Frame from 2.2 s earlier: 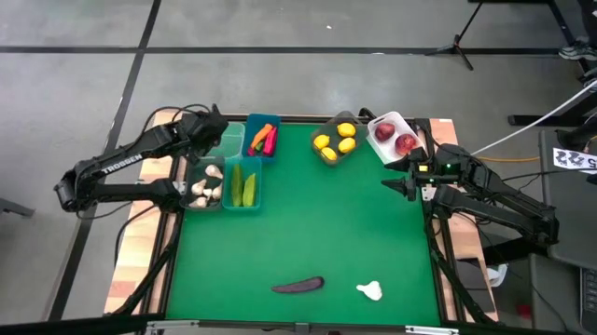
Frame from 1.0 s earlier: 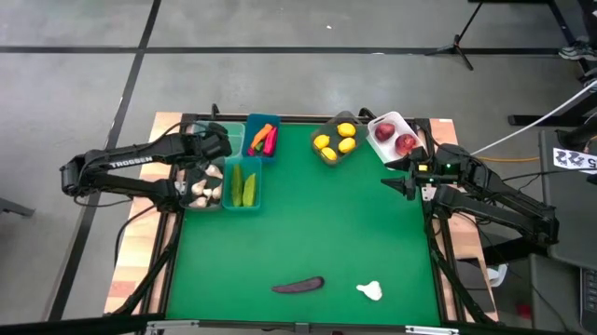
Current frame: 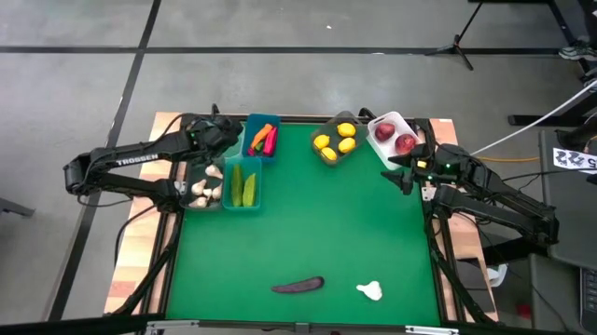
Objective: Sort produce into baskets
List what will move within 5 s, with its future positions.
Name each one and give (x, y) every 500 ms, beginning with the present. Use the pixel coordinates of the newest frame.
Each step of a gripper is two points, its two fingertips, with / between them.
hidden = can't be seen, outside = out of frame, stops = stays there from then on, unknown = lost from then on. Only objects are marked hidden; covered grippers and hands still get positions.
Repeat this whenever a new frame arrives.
robot's left gripper: (227, 139)/(233, 131) (228, 143)/(235, 136) (228, 145)/(237, 137) (222, 143)/(233, 132) (209, 132)/(219, 120) (223, 135)/(236, 131) (239, 155)/(251, 155) (261, 162)/(269, 168) (290, 235)/(289, 251) (299, 264)/(299, 286) (299, 274)/(300, 295)

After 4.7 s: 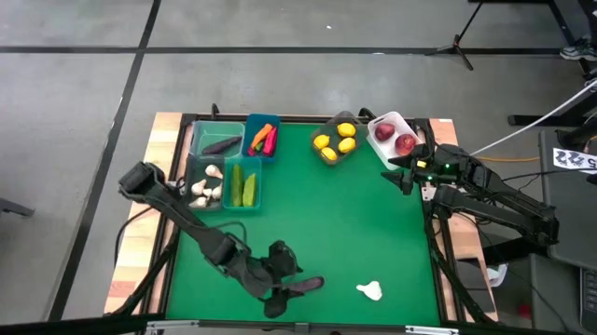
purple eggplant: (299, 286) (299, 286) (299, 286) (300, 285) (301, 278) (294, 249) (264, 189) hidden hidden hidden hidden
robot's left gripper: (303, 272)/(304, 293) (299, 273)/(301, 293) (299, 277)/(301, 296) (297, 277)/(299, 292) (298, 277)/(300, 286) (296, 254)/(301, 261) (265, 192)/(273, 196) (225, 154)/(234, 155) (211, 138)/(219, 143) (212, 131)/(218, 137) (211, 131)/(216, 138)

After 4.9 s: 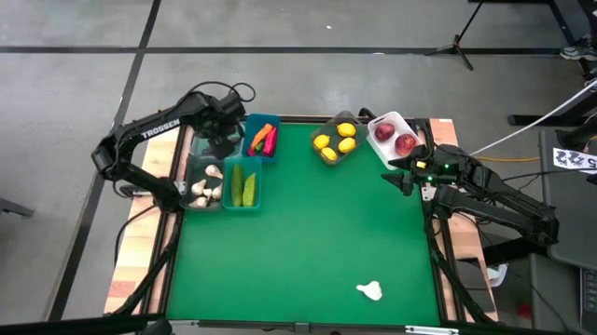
purple eggplant: hidden (213, 146) (211, 152) (220, 152) stops
robot's left gripper: (213, 132)/(217, 139) (206, 137)/(210, 144) (201, 148)/(204, 155) (222, 142)/(226, 149) (214, 133)/(218, 140) (218, 140)/(222, 147) (218, 138)/(225, 150) (239, 141)/(246, 152) (301, 208)/(300, 224) (311, 240)/(311, 257) (321, 242)/(323, 258)
robot's right gripper: (382, 176)/(388, 163) (382, 176)/(388, 163) (382, 176)/(388, 163) (382, 176)/(389, 164) (382, 176)/(389, 163) (382, 174)/(389, 162) (382, 174)/(390, 162) (382, 174)/(389, 162) (384, 189)/(384, 176) (388, 200)/(384, 187) (385, 200)/(375, 188)

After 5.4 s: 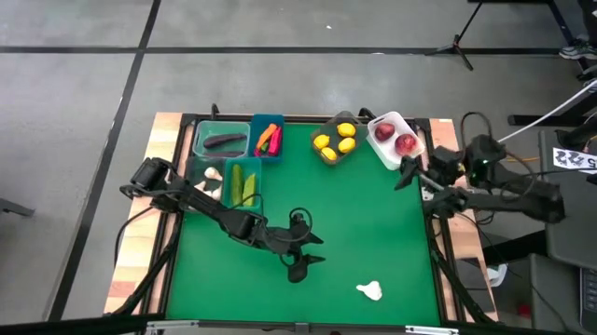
white garlic bulb: (370, 290) (370, 290) (370, 290) (370, 290) (370, 290) (370, 290) (358, 272) (346, 254) (310, 239) (306, 240) (304, 236)
robot's left gripper: (323, 244)/(324, 260) (322, 249)/(323, 265) (321, 250)/(322, 266) (320, 253)/(321, 269) (319, 254)/(320, 271) (317, 261)/(317, 278) (316, 252)/(318, 269) (293, 220)/(297, 237) (277, 214)/(283, 230) (272, 213)/(277, 229) (278, 221)/(283, 237)
robot's right gripper: (422, 207)/(396, 189) (382, 251)/(369, 229) (372, 270)/(367, 245) (371, 290)/(366, 264) (372, 300)/(372, 275) (370, 297)/(372, 275) (368, 284)/(369, 270) (348, 262)/(348, 248) (311, 247)/(310, 232) (307, 249)/(304, 234) (305, 243)/(302, 228)

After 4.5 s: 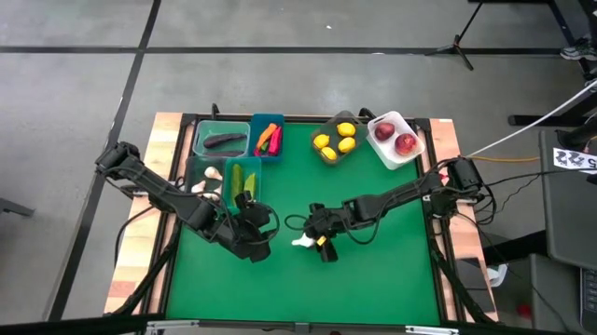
robot's left gripper: (272, 213)/(277, 229) (278, 221)/(283, 237) (288, 231)/(293, 246) (297, 239)/(300, 251) (297, 232)/(301, 244) (304, 225)/(308, 237) (305, 225)/(309, 237) (302, 226)/(306, 238) stops

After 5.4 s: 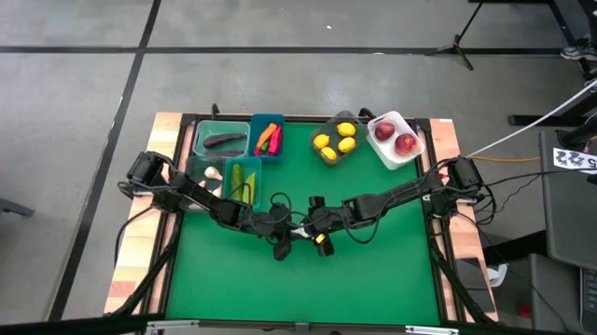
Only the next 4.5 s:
white garlic bulb: (303, 231) (302, 229) (282, 207) (263, 194) (244, 181) (229, 171) hidden hidden (215, 171) (215, 171)
robot's left gripper: (302, 231)/(304, 236) (300, 231)/(302, 236) (281, 210)/(283, 216) (239, 180)/(243, 182) (233, 182)/(238, 185) (220, 174)/(226, 177) (194, 176)/(204, 182) (222, 180)/(232, 188) (238, 180)/(244, 193) (235, 182)/(240, 197)
robot's right gripper: (304, 240)/(302, 225) (313, 242)/(310, 218) (327, 240)/(324, 217) (327, 240)/(324, 218) (326, 240)/(323, 218) (325, 242)/(322, 220) (325, 244)/(322, 222) (321, 245)/(318, 223) (334, 237)/(324, 211) (406, 196)/(398, 167)

